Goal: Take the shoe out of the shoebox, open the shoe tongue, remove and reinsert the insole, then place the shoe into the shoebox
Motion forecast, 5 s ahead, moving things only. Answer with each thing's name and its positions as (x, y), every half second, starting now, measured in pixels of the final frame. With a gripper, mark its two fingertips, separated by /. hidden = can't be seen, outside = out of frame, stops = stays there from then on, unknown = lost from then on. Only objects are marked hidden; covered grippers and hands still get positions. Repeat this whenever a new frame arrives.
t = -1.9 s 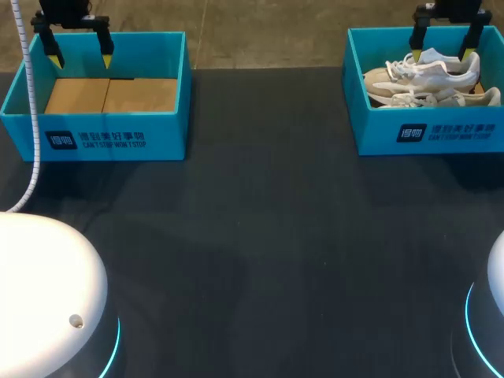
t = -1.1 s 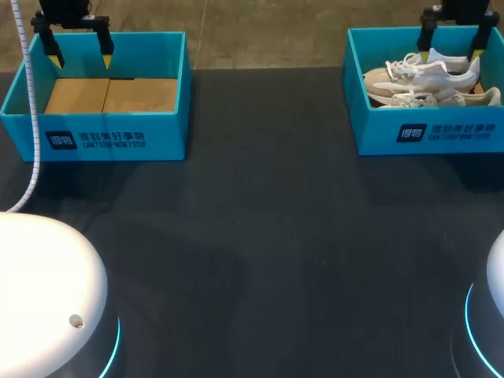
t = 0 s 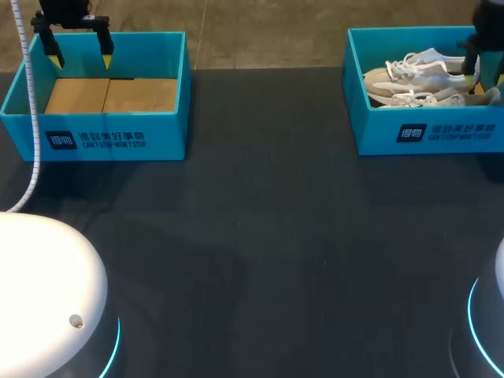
white sneaker: (435, 113) (435, 113) (435, 113) (435, 113) (435, 113) (436, 111) (437, 106) (438, 94) (441, 77) (442, 63) (438, 53)
robot's right gripper: (470, 85)/(494, 84) (481, 94)/(502, 93) (482, 103)/(502, 103) (477, 109)/outside (478, 117)/outside (487, 124)/(500, 125) (490, 114)/(499, 115) (496, 95)/(502, 96) outside outside outside

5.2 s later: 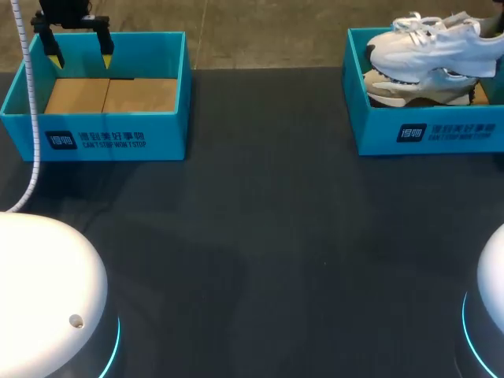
white sneaker: (436, 49) (435, 50) (420, 68) (405, 86) (388, 109) (368, 140) (347, 171) (336, 190) (317, 218) (299, 242) (282, 248)
robot's right gripper: (502, 49)/outside (502, 48)/outside (495, 58)/(499, 59) (466, 102)/(470, 104) (464, 109)/(468, 111) (440, 136)/(445, 138) (414, 175)/(418, 177) (414, 178)/(419, 180) (382, 217)/(386, 219) (371, 251)/(374, 253) (353, 256)/(357, 258)

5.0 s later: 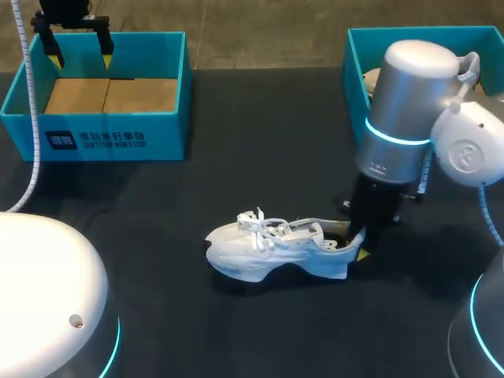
white sneaker: (282, 248) (277, 260) (279, 260) (282, 258) stops
robot's right gripper: (353, 256)/(357, 258) (350, 261)/(353, 263) (347, 262)/(351, 263) (353, 259)/(356, 260) (344, 255)/(363, 262) (331, 244)/(363, 257) (340, 217)/(385, 225) (367, 208)/(407, 208) (384, 216)/(411, 208) (402, 238)/(408, 216) (426, 237)/(424, 205)

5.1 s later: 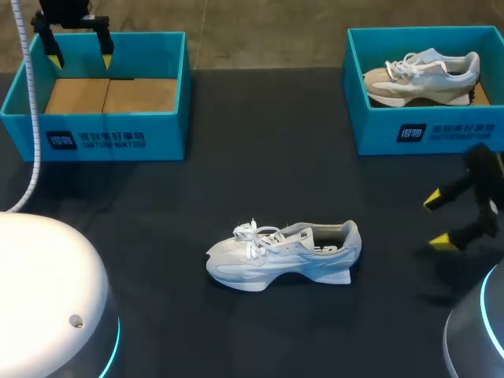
robot's right gripper: (432, 244)/(427, 210) (441, 254)/(435, 216) (449, 258)/(440, 222) (426, 261)/(419, 225) (399, 265)/(397, 230) (377, 265)/(378, 231) (360, 268)/(360, 233) (346, 269)/(345, 234) (338, 270)/(336, 235) (330, 272)/(328, 237) (325, 271)/(322, 239)

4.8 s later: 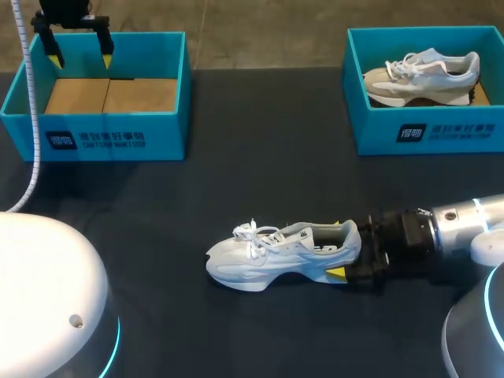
robot's left gripper: (65, 65)/(106, 65) (65, 65)/(106, 65) (65, 65)/(106, 65) (77, 80)/(120, 72) (108, 108)/(152, 98) (121, 110)/(165, 101) (178, 155)/(224, 146) (207, 183)/(253, 175) (226, 192)/(271, 185) (266, 214)/(311, 213) (286, 227)/(329, 231)

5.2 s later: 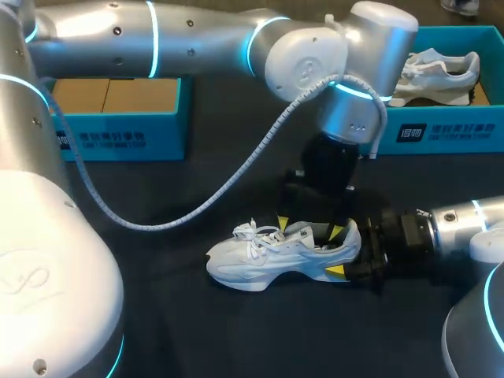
robot's left gripper: (284, 230)/(326, 236) (273, 237)/(313, 243) (270, 236)/(305, 241) (273, 235)/(292, 237) (282, 234)/(284, 234) (269, 233)/(271, 233) (244, 234)/(246, 233) (228, 240)/(230, 240) (216, 251)/(226, 247) (204, 236)/(240, 227) (226, 195)/(255, 200)

